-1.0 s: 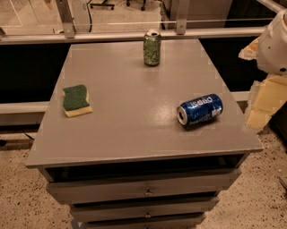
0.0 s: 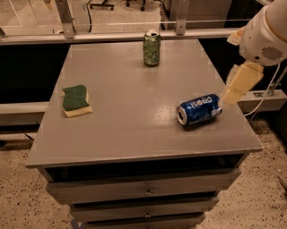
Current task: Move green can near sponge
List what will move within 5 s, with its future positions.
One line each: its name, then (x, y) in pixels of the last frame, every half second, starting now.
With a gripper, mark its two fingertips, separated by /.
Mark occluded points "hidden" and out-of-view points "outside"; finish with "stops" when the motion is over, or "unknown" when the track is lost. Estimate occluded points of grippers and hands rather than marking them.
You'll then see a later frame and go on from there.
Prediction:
green can: (152, 48) (152, 48) (152, 48) (152, 48) (152, 48) (152, 48) (152, 48) (152, 47) (153, 46) (149, 46) (138, 54)
robot gripper: (223, 105)/(228, 40) (199, 87)/(212, 32) (170, 72)/(189, 32) (165, 70)/(186, 33) (156, 66)/(178, 35) (146, 61)/(169, 36) (142, 58)/(162, 37) (143, 53)/(159, 37) (145, 48)/(156, 38) (140, 48)/(152, 38) (129, 56)/(141, 44)

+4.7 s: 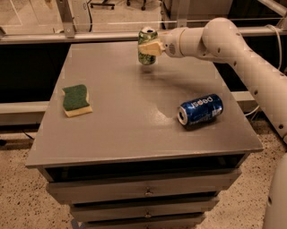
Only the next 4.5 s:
green can: (148, 46) (133, 57) (117, 68) (103, 76) (89, 84) (86, 85) (86, 85) (87, 82) (89, 80) (89, 80)
green and yellow sponge: (77, 101) (77, 101) (77, 101) (74, 102) (70, 102) (67, 103) stops
robot gripper: (139, 48)/(151, 38) (124, 60)/(136, 48) (109, 72)/(121, 57) (95, 80)/(107, 64) (81, 89)/(92, 70) (78, 90)/(90, 72) (78, 91)/(90, 72) (87, 92)/(101, 60) (96, 93)/(112, 48) (110, 84)/(126, 38)

